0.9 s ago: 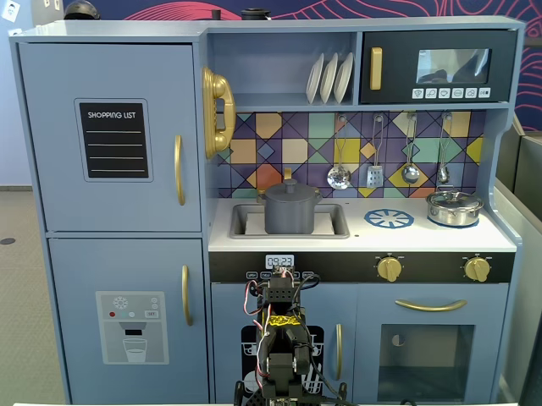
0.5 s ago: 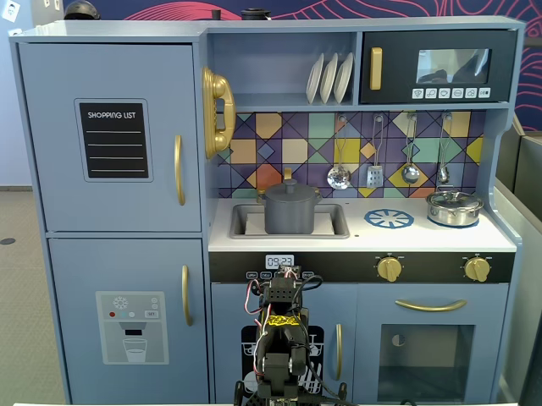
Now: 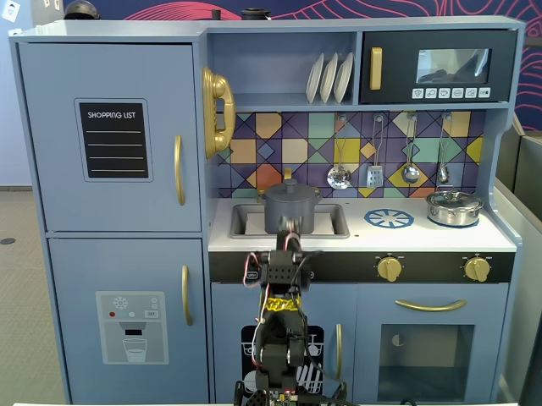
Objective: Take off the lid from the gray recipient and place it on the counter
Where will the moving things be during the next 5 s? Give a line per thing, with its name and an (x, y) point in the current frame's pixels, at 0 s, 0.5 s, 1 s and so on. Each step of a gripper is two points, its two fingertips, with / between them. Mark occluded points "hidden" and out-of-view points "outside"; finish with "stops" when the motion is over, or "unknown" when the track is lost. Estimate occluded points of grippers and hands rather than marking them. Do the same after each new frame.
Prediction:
gray pot lid: (290, 190) (290, 190) (290, 190) (290, 190) (290, 190) (290, 190) (290, 181) (355, 185) (368, 206) (385, 227) (385, 229)
black robot gripper: (285, 249)/(293, 249) (282, 198)/(294, 198) (279, 189)/(296, 189) (279, 185)/(296, 185) (283, 184)/(296, 184) (285, 183)/(294, 183) (286, 175)/(295, 175) (349, 178)/(357, 180) (366, 199)/(375, 201) (380, 219)/(389, 222) (380, 220)/(391, 224)

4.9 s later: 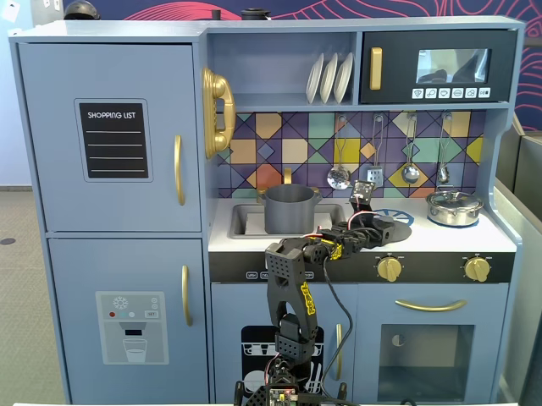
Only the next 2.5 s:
black robot gripper: (381, 220)/(390, 223) (377, 220)/(393, 225) (379, 218)/(395, 223) (325, 238)/(336, 240) (291, 260)/(298, 261) (284, 286)/(291, 287)

